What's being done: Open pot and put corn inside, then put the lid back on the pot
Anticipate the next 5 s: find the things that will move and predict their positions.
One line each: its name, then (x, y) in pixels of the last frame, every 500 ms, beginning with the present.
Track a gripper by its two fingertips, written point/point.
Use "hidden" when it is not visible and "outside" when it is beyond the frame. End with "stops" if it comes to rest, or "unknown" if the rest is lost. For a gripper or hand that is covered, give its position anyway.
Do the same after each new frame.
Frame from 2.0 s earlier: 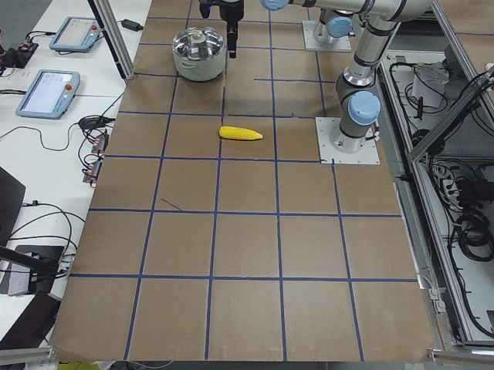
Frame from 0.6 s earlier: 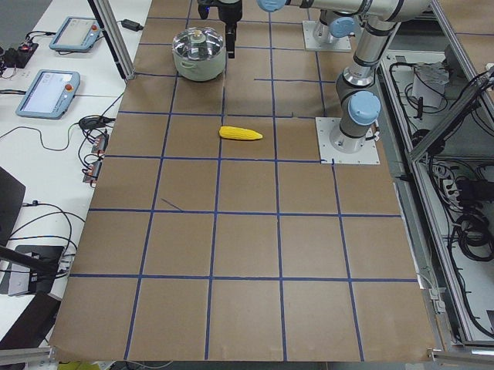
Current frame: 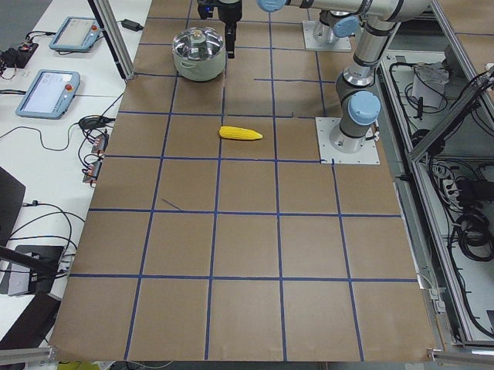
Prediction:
glass pot lid: (198, 42) (198, 42) (198, 42) (198, 42) (197, 41) (192, 34) hidden hidden hidden hidden hidden
robot's left gripper: (231, 59)/(233, 43) (232, 59)/(233, 43) (231, 59)/(233, 43) (232, 59)/(233, 43) (232, 59)/(233, 43) (232, 59)/(233, 43) (233, 65)/(235, 49) (223, 92)/(227, 76) (226, 126)/(230, 109) (233, 137)/(237, 120) (235, 141)/(238, 127)
robot's right gripper: (210, 19)/(210, 8) (197, 36)/(198, 25) (198, 41)/(198, 29) (198, 41)/(198, 31) (197, 40)/(198, 34) (192, 28)/(192, 22) outside outside stops

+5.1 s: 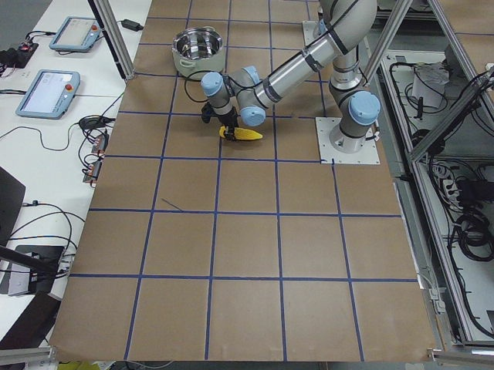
yellow corn cob: (240, 133) (227, 113) (211, 84) (199, 55) (197, 44) (196, 49) (196, 54) stops
robot's left gripper: (234, 141)/(237, 127) (226, 129)/(227, 123) (206, 93)/(207, 88) (192, 55)/(193, 51) (193, 41)/(195, 38) (192, 45)/(194, 41) (189, 50)/(193, 40) (186, 48)/(191, 35) (187, 51)/(191, 37) (200, 52)/(204, 36) (226, 55)/(229, 39)
robot's right gripper: outside outside outside outside outside outside outside outside outside (197, 5)/outside (198, 17)/(200, 11)

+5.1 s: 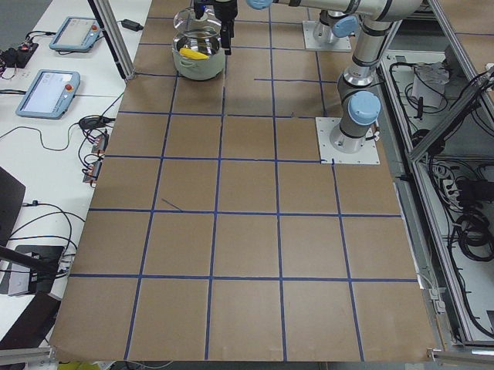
glass pot lid: (198, 21) (198, 30) (198, 35) (197, 38) stops
robot's right gripper: (198, 19)/(200, 13) (197, 29)/(199, 23) (197, 33)/(199, 27) (197, 38)/(199, 31) (196, 40)/(198, 33) (196, 40)/(197, 34) (193, 39)/(194, 30) (191, 32)/(193, 20) (195, 8)/outside outside outside

